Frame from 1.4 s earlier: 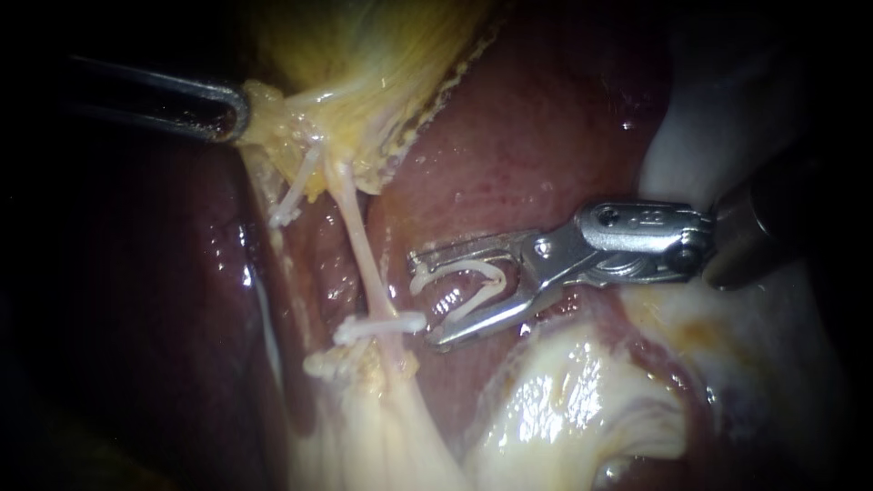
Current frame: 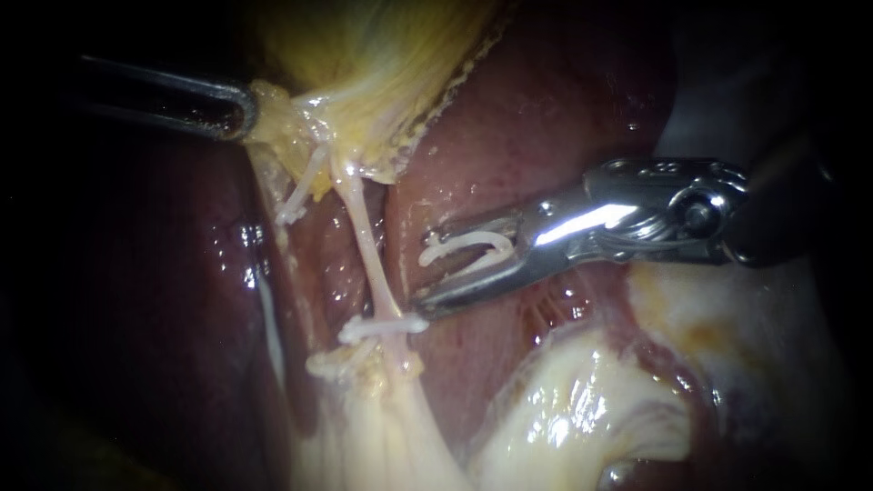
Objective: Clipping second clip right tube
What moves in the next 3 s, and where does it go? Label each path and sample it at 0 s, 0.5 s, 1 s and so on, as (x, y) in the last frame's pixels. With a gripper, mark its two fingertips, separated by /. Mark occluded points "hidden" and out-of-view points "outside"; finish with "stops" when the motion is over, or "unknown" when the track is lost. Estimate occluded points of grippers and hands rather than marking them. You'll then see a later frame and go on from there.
white surgical clip: (462, 267) (429, 271) (394, 287) (380, 303) (375, 313) (376, 323) (378, 329)
right gripper: (431, 236)/(413, 308) (392, 246)/(375, 310) (355, 265)/(342, 327) (330, 284)/(330, 343) (322, 305)/(321, 355) (323, 325)/(320, 358) (325, 337)/(322, 357)

